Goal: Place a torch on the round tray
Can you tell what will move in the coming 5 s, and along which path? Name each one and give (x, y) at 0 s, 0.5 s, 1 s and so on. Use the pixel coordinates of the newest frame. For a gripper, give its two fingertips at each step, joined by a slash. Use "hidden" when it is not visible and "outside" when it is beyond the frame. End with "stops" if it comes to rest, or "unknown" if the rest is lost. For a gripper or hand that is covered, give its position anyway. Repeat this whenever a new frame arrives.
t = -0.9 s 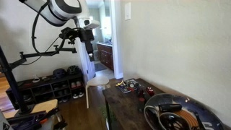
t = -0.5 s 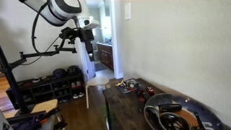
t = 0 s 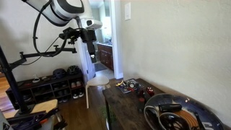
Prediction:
gripper: (95, 62)/(95, 62) (108, 67)/(103, 65) (113, 70)/(105, 68) (114, 73)/(106, 71) (123, 77)/(112, 76) (131, 79)/(118, 78) (132, 79)/(119, 79) (134, 81)/(120, 81) (141, 83)/(126, 83) (146, 86)/(131, 86) (150, 89)/(135, 90)

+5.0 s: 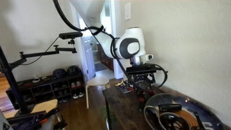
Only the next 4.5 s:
small black torch: (146, 94) (146, 94) (146, 94) (146, 94) (148, 94) (151, 91) (155, 89) (158, 92) (159, 99) (163, 103)
gripper: (150, 89)/(135, 90) (153, 93)/(139, 94) (154, 96)/(139, 97) (151, 98)/(143, 99) (149, 96)/(143, 97) (147, 87)/(141, 88) (157, 86)/(150, 87) (165, 95)/(157, 94) (167, 103)/(159, 102) (171, 101)/(157, 99)

